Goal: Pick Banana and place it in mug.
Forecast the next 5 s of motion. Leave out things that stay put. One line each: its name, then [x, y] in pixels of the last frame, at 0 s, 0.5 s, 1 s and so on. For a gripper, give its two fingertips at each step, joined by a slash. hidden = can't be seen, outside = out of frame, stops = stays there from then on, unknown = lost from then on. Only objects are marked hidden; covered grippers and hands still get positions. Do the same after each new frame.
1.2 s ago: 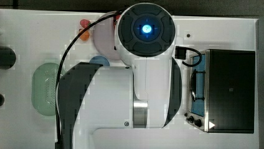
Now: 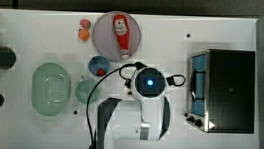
yellow peeled banana: [133, 88] [133, 88] [133, 88] [133, 88] [135, 87] [140, 84] [134, 84] hidden hidden hidden [91, 92]
gripper: [149, 98]/[131, 88] [143, 99]/[126, 94] [145, 97]/[129, 94] [139, 94]/[129, 93] [141, 94]/[133, 93] [147, 91]/[138, 90] [125, 96]/[115, 94] [87, 103]/[78, 99] [72, 98]/[63, 94] [81, 98]/[74, 93] [86, 99]/[71, 89]

